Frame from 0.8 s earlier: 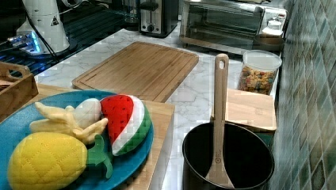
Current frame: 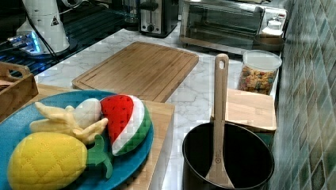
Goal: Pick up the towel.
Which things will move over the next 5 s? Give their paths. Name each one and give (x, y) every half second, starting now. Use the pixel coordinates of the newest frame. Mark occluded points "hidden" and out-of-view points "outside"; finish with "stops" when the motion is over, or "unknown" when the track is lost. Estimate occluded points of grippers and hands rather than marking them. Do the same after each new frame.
beige towel: (252, 1) (252, 1) (252, 1) (252, 1) (252, 1) (252, 1) (252, 1) (252, 1) (252, 1) (255, 1) (260, 1)

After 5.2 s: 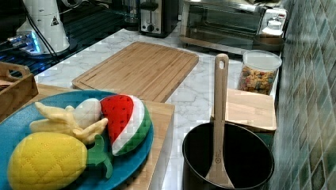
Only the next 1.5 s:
beige towel: (262, 1) (230, 13) (197, 25) (171, 35)

